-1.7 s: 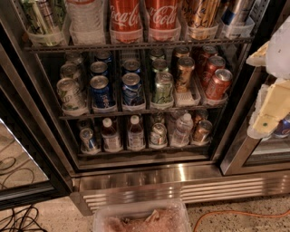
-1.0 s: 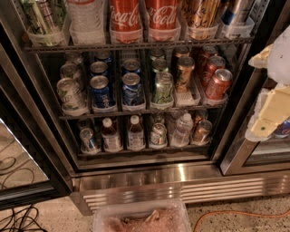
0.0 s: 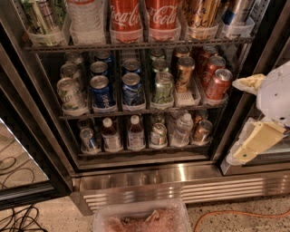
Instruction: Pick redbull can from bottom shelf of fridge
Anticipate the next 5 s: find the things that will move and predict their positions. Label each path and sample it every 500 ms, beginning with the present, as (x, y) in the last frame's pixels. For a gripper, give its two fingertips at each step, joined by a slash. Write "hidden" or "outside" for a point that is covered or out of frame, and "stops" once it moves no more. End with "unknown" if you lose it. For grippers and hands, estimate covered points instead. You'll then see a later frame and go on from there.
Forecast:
robot gripper: (233, 83)/(229, 162) (225, 94)/(200, 166) (206, 114)/(165, 175) (191, 132)/(142, 183) (193, 143)/(146, 186) (186, 145)/(143, 185) (182, 146)/(141, 186) (180, 145)/(141, 189) (178, 145)/(139, 193) (175, 145)/(137, 195) (173, 146)/(135, 197)

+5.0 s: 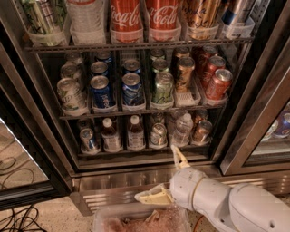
robot gripper: (173, 146)/(135, 197) (163, 147)/(127, 196) (154, 149)/(119, 196) (146, 144)/(113, 191) (133, 142)/(101, 187) (124, 143)/(93, 186) (121, 145)/(92, 188) (117, 145)/(88, 189) (108, 145)/(81, 192) (102, 148)/(76, 195) (97, 148)/(70, 195)

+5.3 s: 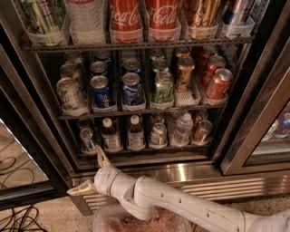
robot gripper: (97, 145)/(68, 192) (96, 144)/(65, 190) (97, 144)/(65, 188) (99, 143)/(66, 187) (100, 142)/(67, 185) (102, 141)/(68, 182) (102, 140)/(69, 180) (100, 138)/(69, 178) (100, 136)/(69, 176) (99, 135)/(68, 174) (98, 133)/(68, 172)

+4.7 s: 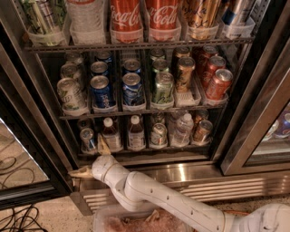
dark drink bottle with white cap: (111, 135) (111, 135) (111, 135) (111, 135) (112, 135) (114, 134) (117, 133) (115, 134) (111, 135) stops
robot gripper: (99, 134)/(68, 174) (98, 132)/(68, 172) (97, 130)/(67, 170) (97, 134)/(66, 174) (98, 133)/(69, 174) (100, 131)/(72, 171) (102, 130)/(74, 169) (97, 130)/(68, 170) (92, 131)/(62, 172) (93, 132)/(62, 172) (94, 131)/(64, 170)

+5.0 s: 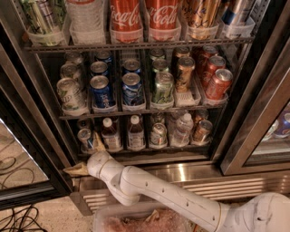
robot gripper: (94, 131)/(64, 170) (96, 131)/(65, 168) (97, 132)/(66, 165) (96, 132)/(66, 162) (96, 132)/(66, 158) (95, 132)/(66, 157) (93, 133)/(67, 157) (89, 134)/(66, 156) (90, 134)/(66, 157) (93, 134)/(66, 157) (95, 133)/(67, 158)

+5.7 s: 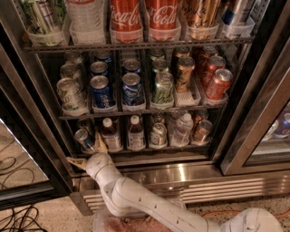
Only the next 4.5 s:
robot gripper: (97, 132)/(67, 159) (96, 133)/(67, 157) (95, 133)/(66, 156) (96, 133)/(66, 155) (100, 131)/(65, 159) (102, 130)/(64, 162) (99, 132)/(68, 156) (97, 133)/(71, 151) (97, 132)/(70, 151) (98, 130)/(70, 149)

